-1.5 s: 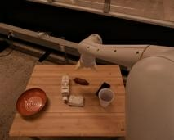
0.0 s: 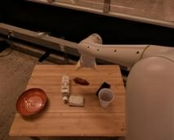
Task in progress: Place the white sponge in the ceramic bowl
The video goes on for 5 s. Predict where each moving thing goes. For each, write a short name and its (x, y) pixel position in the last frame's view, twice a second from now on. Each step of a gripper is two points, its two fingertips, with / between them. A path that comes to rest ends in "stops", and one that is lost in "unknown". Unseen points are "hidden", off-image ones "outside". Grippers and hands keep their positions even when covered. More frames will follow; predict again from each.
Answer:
robot's right gripper: (77, 72)/(95, 72) (77, 72)/(95, 72) (77, 73)/(95, 72) (76, 79)/(91, 72) (73, 89)/(86, 78) (69, 98)/(82, 86) (69, 101)/(82, 89) (69, 101)/(82, 89) (67, 104)/(79, 92) (67, 106)/(78, 93) (66, 109)/(76, 96)

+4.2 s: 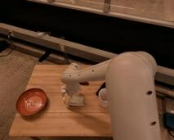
white sponge: (76, 101) (76, 101) (77, 101) (79, 101) (74, 97) (59, 89) (43, 84) (36, 85) (31, 90) (26, 96) (26, 97)
robot's right gripper: (67, 105)/(78, 92) (67, 107)/(77, 94) (67, 108)/(75, 98) (73, 103)/(75, 101) (71, 98)/(72, 97) (56, 91)/(56, 90) (37, 87)/(38, 86) (28, 89)/(29, 88) (23, 93)/(24, 91) (16, 105)/(21, 94) (13, 112)/(22, 93)

